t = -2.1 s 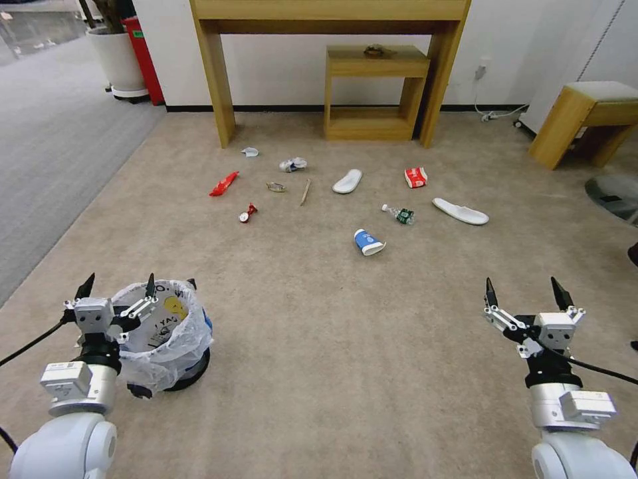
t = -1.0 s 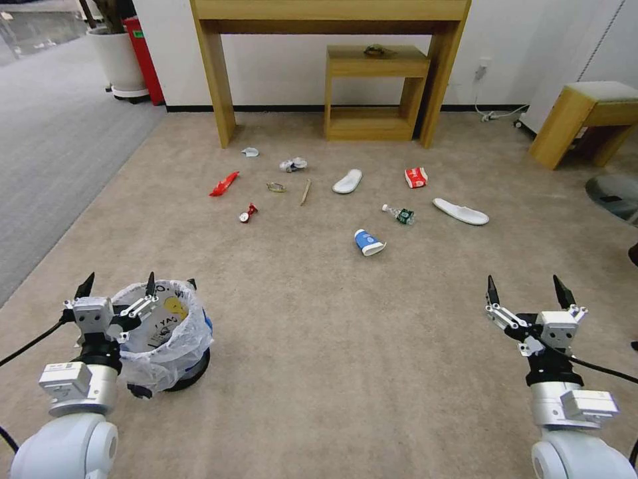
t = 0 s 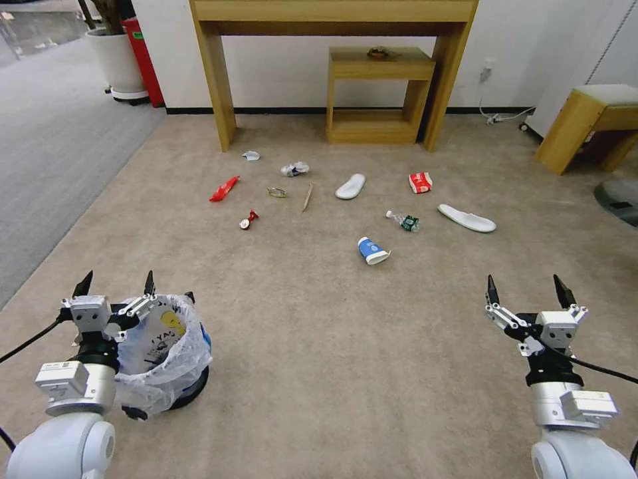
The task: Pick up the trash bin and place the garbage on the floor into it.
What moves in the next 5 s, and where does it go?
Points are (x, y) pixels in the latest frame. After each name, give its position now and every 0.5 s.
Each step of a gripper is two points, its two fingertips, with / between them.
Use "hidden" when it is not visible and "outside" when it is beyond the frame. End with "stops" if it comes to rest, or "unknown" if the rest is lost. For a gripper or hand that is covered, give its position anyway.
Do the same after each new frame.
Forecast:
trash bin with plastic liner: (159, 354) (188, 357) (217, 359) (240, 363) (239, 369) stops
crushed red can: (248, 220) (266, 221) (283, 222) (297, 223) stops
robot's left gripper: (93, 277)/(153, 275) (91, 275)/(152, 274) (89, 275)/(150, 273) (89, 276)/(150, 274) (92, 277)/(152, 276) (113, 289)/(169, 292) (140, 326)/(189, 325) (160, 342)/(204, 339) (166, 358)/(208, 351) (176, 357)/(216, 351) (184, 354)/(223, 349)
robot's right gripper: (554, 277)/(490, 278) (553, 277)/(489, 278) (554, 277)/(490, 278) (555, 277)/(490, 278) (556, 276)/(491, 278) (557, 274)/(492, 275) (557, 274)/(492, 275) (552, 273)/(488, 276) (530, 273)/(470, 276) stops

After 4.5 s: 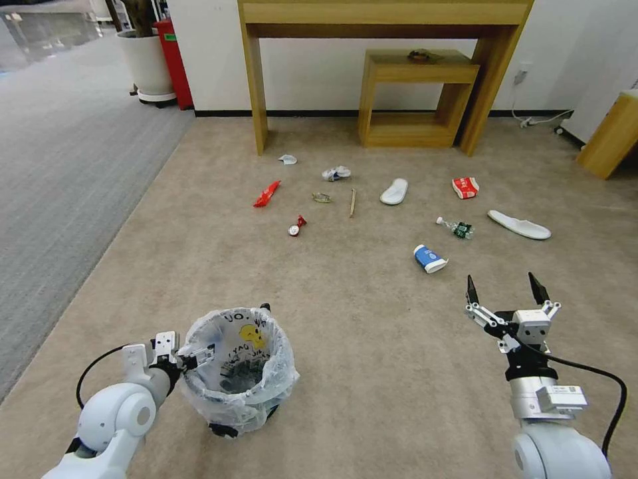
trash bin with plastic liner: (238, 369) (237, 371) (235, 372) (233, 366) (232, 360) (224, 352) (193, 333) (162, 315) (137, 300) stops
robot's left gripper: (176, 357)/(216, 351) (184, 354)/(223, 349) (185, 356)/(215, 353) (195, 353)/(203, 352) (190, 347)/(192, 347) (186, 334)/(188, 334) (167, 312)/(168, 311) (110, 303)/(111, 302) (76, 300)/(77, 299) (78, 300)/(79, 299) (81, 299)/(82, 298)
robot's right gripper: (529, 275)/(469, 278) (527, 276)/(468, 280) (524, 275)/(466, 279) (520, 274)/(463, 278) (520, 273)/(463, 277) (528, 272)/(469, 275) (544, 269)/(484, 268) stops

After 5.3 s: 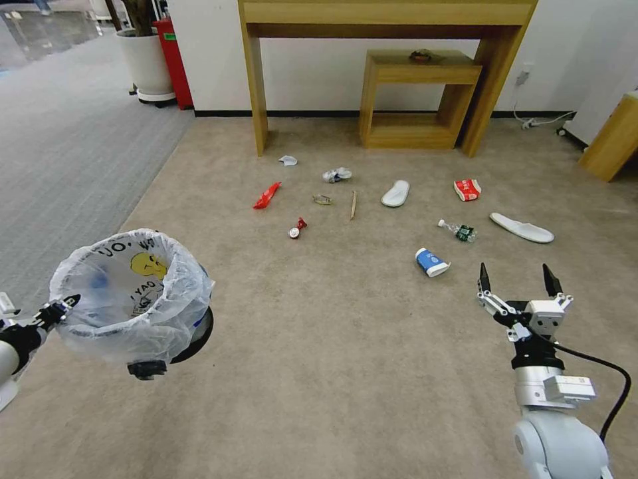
crushed red can: (298, 229) (297, 232) (300, 236) (306, 241) (312, 247) (318, 254) (323, 263) (328, 273) (332, 284) (336, 297) (341, 310)

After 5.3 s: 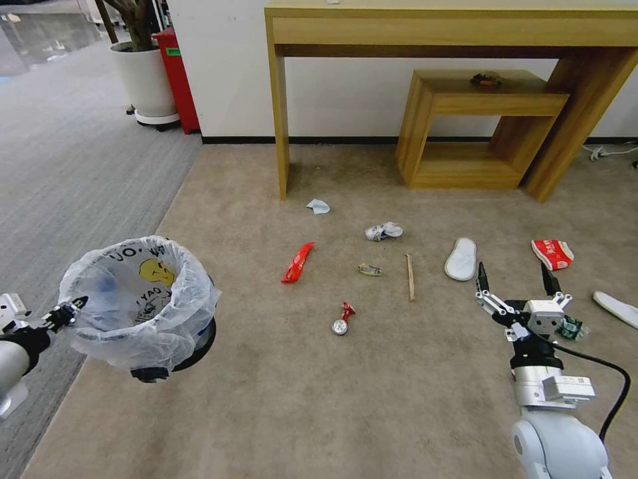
crushed red can: (344, 318) (346, 337) (347, 357) (348, 378) (351, 400) (352, 417) stops
robot's right gripper: (542, 265)/(481, 265) (542, 265)/(481, 265) (542, 265)/(481, 265) (543, 265)/(482, 265) (543, 265)/(482, 265) (542, 266)/(481, 266) (485, 283)/(436, 290) (431, 312)/(393, 328) (397, 343)/(366, 364) (391, 364)/(360, 383) (384, 393)/(350, 407)

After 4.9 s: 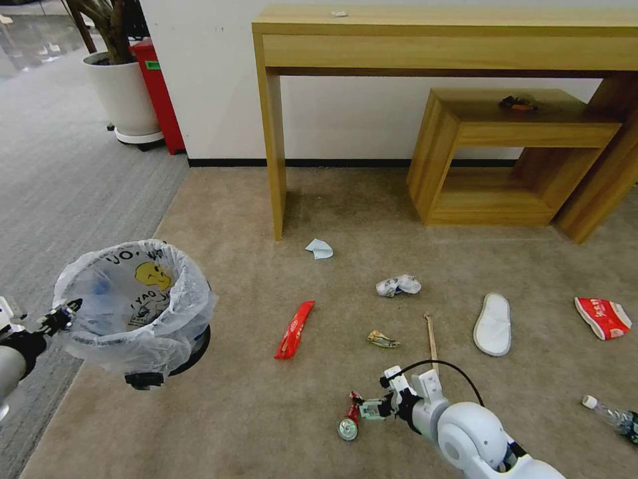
robot's right gripper: (387, 386)/(354, 401) (377, 410)/(341, 420) (361, 416)/(324, 420) (364, 413)/(328, 413) (363, 411)/(327, 411) (360, 407)/(332, 408) (365, 409)/(336, 409) (363, 409)/(335, 409) (355, 407)/(340, 408) (355, 409)/(347, 409) (356, 408)/(351, 408)

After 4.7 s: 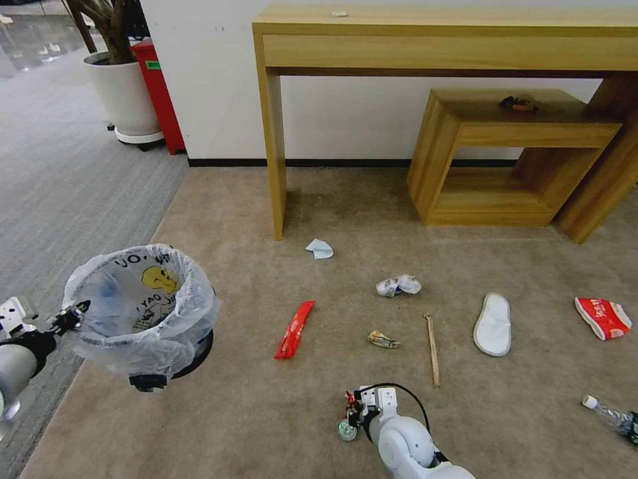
trash bin with plastic liner: (142, 315) (143, 314) (159, 323) (175, 331) (172, 328) stops
robot's left gripper: (87, 304)/(88, 304) (88, 304)/(89, 303) (96, 305)/(97, 305) (125, 314)/(126, 313) (121, 311)/(122, 310) stops
robot's right gripper: (356, 409)/(349, 409) (354, 406)/(354, 406) (351, 391)/(351, 391) (363, 365)/(363, 365) (361, 391)/(353, 393) (363, 397)/(335, 404) (354, 390)/(325, 396) (352, 392)/(328, 397) (353, 392)/(329, 397) (345, 395)/(334, 397) (341, 396)/(341, 396)

